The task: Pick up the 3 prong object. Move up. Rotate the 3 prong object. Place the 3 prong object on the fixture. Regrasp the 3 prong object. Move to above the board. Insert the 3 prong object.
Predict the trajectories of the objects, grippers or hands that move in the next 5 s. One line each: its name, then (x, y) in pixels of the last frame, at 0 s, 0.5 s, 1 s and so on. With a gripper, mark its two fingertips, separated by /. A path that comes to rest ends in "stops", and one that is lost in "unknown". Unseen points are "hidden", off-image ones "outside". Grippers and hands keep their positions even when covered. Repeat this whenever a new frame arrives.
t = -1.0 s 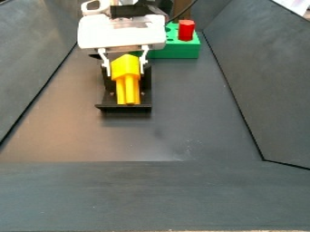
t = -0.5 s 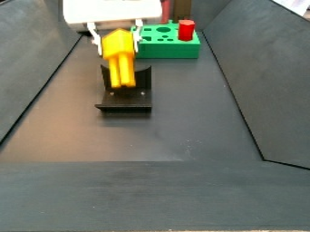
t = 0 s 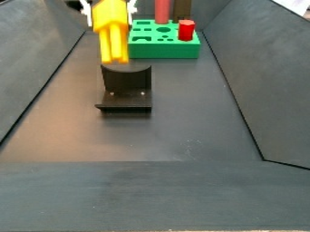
yellow three-prong object: (111, 28) (105, 0) (99, 0) hidden hidden hidden hidden (161, 8) (163, 14) (164, 21) (167, 19)
gripper: (102, 27)/(121, 26) outside outside outside outside outside outside (155, 2)/(164, 3) (156, 13)/(162, 15) (165, 14)/(170, 17) (167, 10)/(173, 14)

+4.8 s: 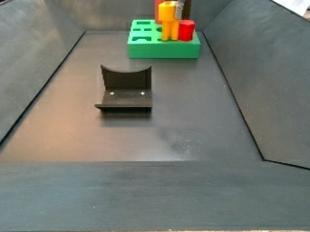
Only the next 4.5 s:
yellow three-prong object: (169, 20) (164, 18) (163, 19) (164, 20) (164, 20) (163, 20) (161, 21) (162, 20) (164, 21) (166, 21)
gripper: (169, 12)/(174, 15) (164, 10)/(169, 14) (162, 12)/(167, 15) (165, 14)/(170, 17) (164, 13)/(169, 16) (165, 12)/(169, 15) (163, 14)/(167, 17) (164, 14)/(169, 17) (165, 14)/(169, 17) (169, 15)/(174, 18)

